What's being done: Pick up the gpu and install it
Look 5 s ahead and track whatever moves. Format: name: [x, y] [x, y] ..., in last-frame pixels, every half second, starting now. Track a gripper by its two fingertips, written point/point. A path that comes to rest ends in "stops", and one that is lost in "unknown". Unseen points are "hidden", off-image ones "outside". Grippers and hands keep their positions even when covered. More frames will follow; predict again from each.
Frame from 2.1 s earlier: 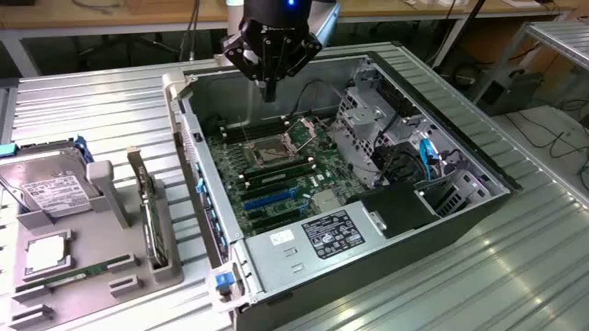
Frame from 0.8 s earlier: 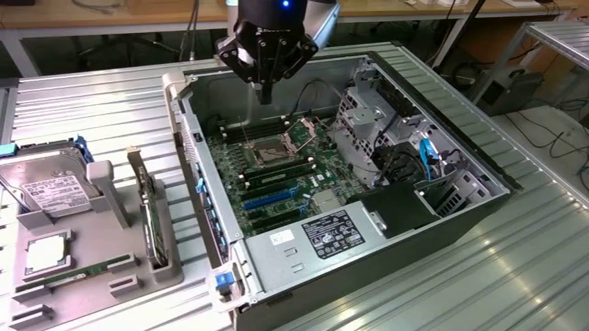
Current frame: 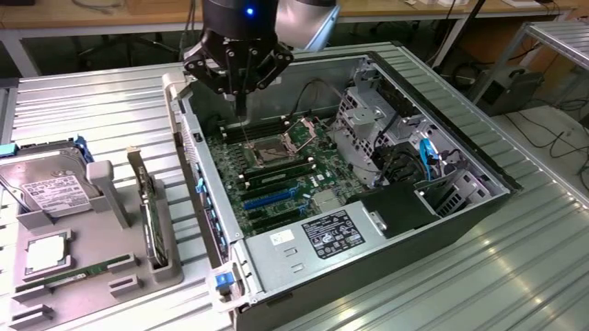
gripper: [242, 111]/[241, 111] [216, 121]/[215, 121] [200, 127]/[199, 127] [176, 137]/[175, 138] [155, 146]/[155, 146] [137, 157]/[136, 157] [133, 161]/[132, 161] [133, 161]/[132, 161] [133, 161]/[132, 161] [139, 160]/[126, 162] [146, 160]/[118, 165]

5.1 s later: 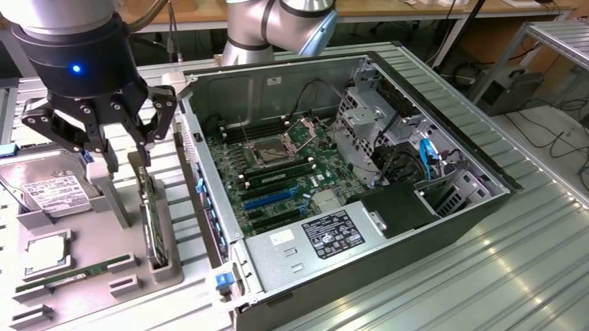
gripper: [146, 162]/[118, 167] [147, 168]/[119, 173] [147, 174]/[120, 180] [147, 181]/[120, 186] [148, 186]/[121, 191] [149, 191]/[123, 196] [152, 196]/[126, 201] [154, 203]/[129, 209] [156, 207]/[131, 213] [157, 210]/[133, 216] [158, 213]/[134, 219]

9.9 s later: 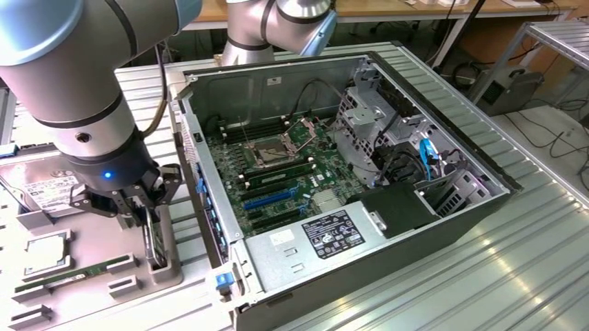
graphics card: [150, 220] [150, 220] [151, 220] [151, 218] [152, 216] [151, 215] [151, 213] [148, 207] [145, 200] [140, 187] [139, 173]
gripper: [155, 218]/[143, 221] [156, 218]/[144, 221] [158, 217]/[146, 220] [159, 215]/[147, 219] [159, 213]/[147, 217] [158, 212]/[146, 215] [156, 209]/[144, 212] [154, 204]/[142, 207] [150, 194]/[137, 197] [145, 180]/[131, 183] [142, 167]/[128, 171]

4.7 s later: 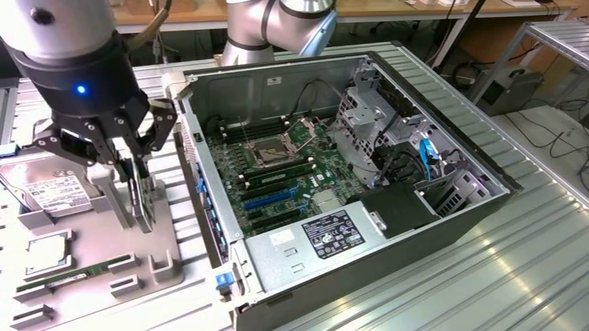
graphics card: [139, 181] [139, 167] [144, 151] [156, 134] [168, 117] [189, 112] [212, 113] [236, 116] [251, 115] [267, 115] [282, 114]
gripper: [144, 174]/[129, 178] [142, 161]/[127, 164] [145, 148]/[129, 152] [155, 131]/[139, 135] [173, 112]/[156, 115] [192, 107]/[176, 110] [213, 104]/[197, 107] [232, 105]/[218, 107] [251, 107]/[237, 109] [268, 108]/[255, 110] [285, 107]/[274, 109]

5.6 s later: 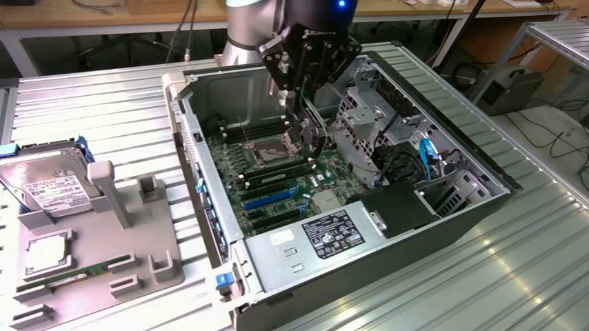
gripper: [302, 107]/[291, 110] [313, 108]/[302, 110] [313, 108]/[302, 110] [313, 108]/[302, 110] [313, 108]/[302, 110] [312, 109]/[302, 111] [312, 110]/[302, 113] [311, 111]/[302, 115] stops

